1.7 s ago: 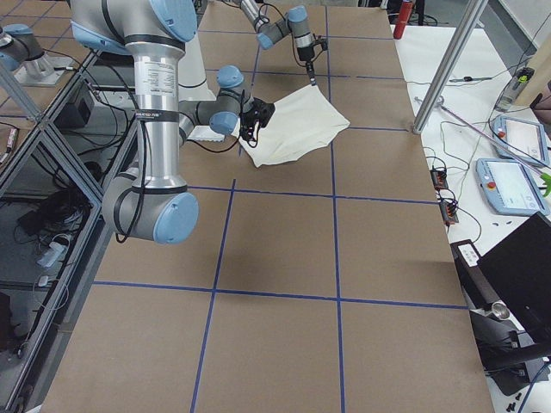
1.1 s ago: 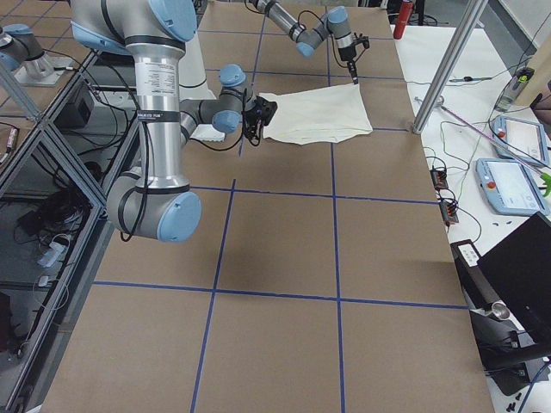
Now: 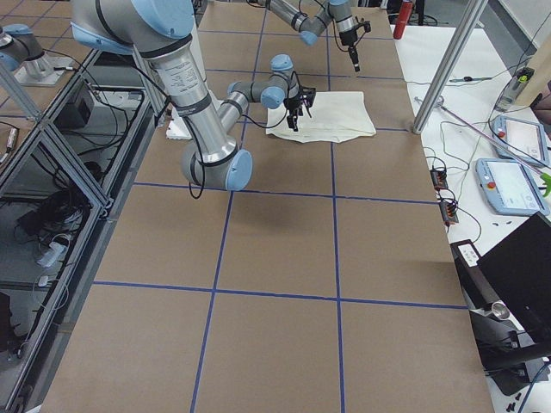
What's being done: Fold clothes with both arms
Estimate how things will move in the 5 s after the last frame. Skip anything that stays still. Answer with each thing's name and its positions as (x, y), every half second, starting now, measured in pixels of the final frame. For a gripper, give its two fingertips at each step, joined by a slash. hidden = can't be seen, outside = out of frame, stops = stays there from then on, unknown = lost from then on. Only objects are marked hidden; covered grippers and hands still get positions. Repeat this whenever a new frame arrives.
robot's right gripper: (301, 117)/(296, 131) (304, 124)/(301, 137) (306, 135)/(305, 148) (303, 122)/(297, 136) (288, 114)/(277, 128) (280, 117)/(268, 131) (280, 124)/(269, 135) (279, 127)/(270, 136) (278, 128)/(272, 134) (277, 129)/(274, 132) (275, 129)/(274, 129)

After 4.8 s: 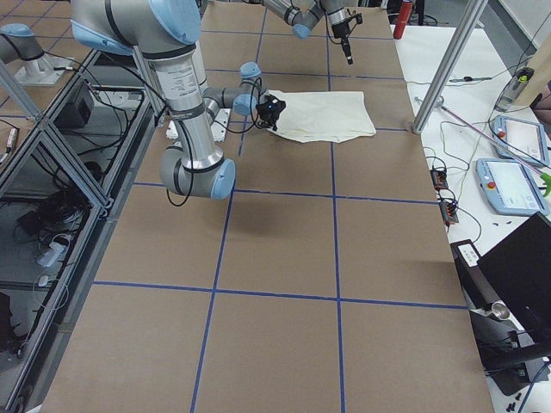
robot's left gripper: (350, 63)/(351, 65) (348, 64)/(348, 65) (322, 69)/(324, 69) (290, 81)/(294, 81) (271, 93)/(275, 94) (266, 96)/(270, 97) (264, 98)/(264, 98) (259, 94)/(259, 94) (262, 74)/(262, 74) (303, 75)/(303, 75) (320, 78)/(320, 78)
robot's right gripper: (276, 130)/(275, 130) (273, 125)/(272, 125) (269, 122)/(269, 122) (267, 123)/(267, 124) (266, 124)/(266, 124) (266, 124)/(266, 124) (266, 125)/(265, 125) (264, 121)/(263, 122) (264, 108)/(264, 109) (304, 106)/(304, 106) (335, 113)/(334, 114)

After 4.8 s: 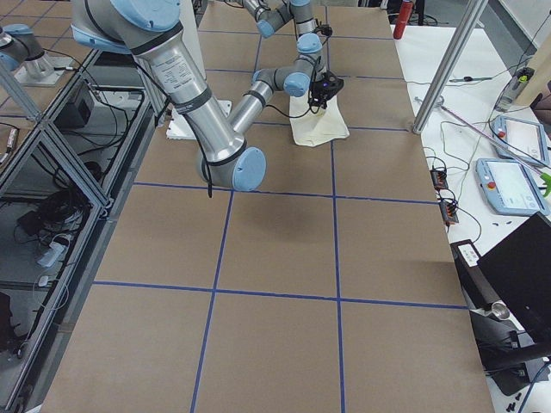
robot's left gripper: (316, 76)/(316, 76) (324, 83)/(324, 84) (339, 84)/(340, 84) (337, 77)/(339, 78) (322, 89)/(322, 89) (313, 94)/(313, 94) (301, 98)/(301, 98) (289, 98)/(289, 98) (282, 95)/(282, 95) (297, 97)/(297, 97) (305, 103)/(305, 103)
robot's right gripper: (324, 108)/(324, 108) (340, 122)/(340, 122) (345, 127)/(344, 127) (346, 128)/(345, 128) (346, 127)/(346, 128) (346, 126)/(346, 127) (346, 126)/(346, 126) (346, 126)/(346, 126) (346, 126)/(346, 127) (361, 115)/(355, 121) (369, 104)/(355, 118)

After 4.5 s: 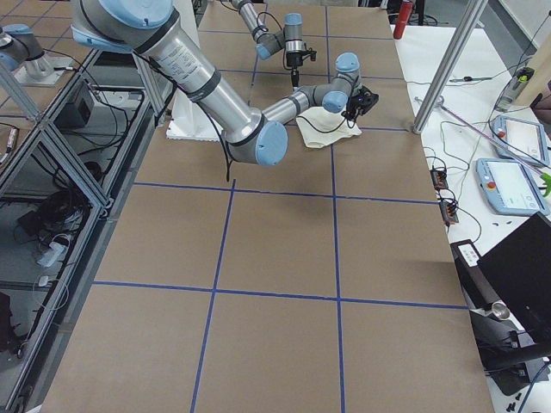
robot's left gripper: (296, 97)/(296, 97) (304, 103)/(304, 103) (303, 99)/(303, 99) (313, 90)/(313, 90) (320, 83)/(320, 83) (321, 83)/(321, 83) (320, 83)/(320, 83) (321, 83)/(321, 83) (328, 88)/(328, 88) (336, 104)/(336, 104) (332, 116)/(332, 116)
robot's right gripper: (360, 116)/(354, 121) (369, 104)/(355, 118) (367, 105)/(353, 119) (352, 107)/(339, 121) (343, 111)/(331, 123) (341, 116)/(337, 120) (345, 116)/(344, 116) (349, 118)/(348, 120) (364, 111)/(353, 123) (369, 120)/(355, 135) (369, 123)/(356, 138)

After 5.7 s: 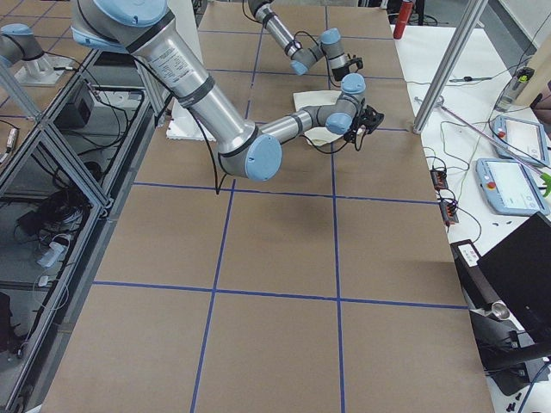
robot's left gripper: (352, 104)/(352, 104) (366, 79)/(366, 79) (369, 35)/(369, 35) (356, 2)/(354, 5) outside outside outside stops
robot's right gripper: (366, 127)/(353, 142) (369, 138)/(357, 154) (382, 182)/(376, 203) (362, 213)/(363, 238) (337, 218)/(339, 243) (335, 223)/(336, 248) (328, 238)/(327, 264) (327, 248)/(324, 274) (324, 253)/(319, 280) stops

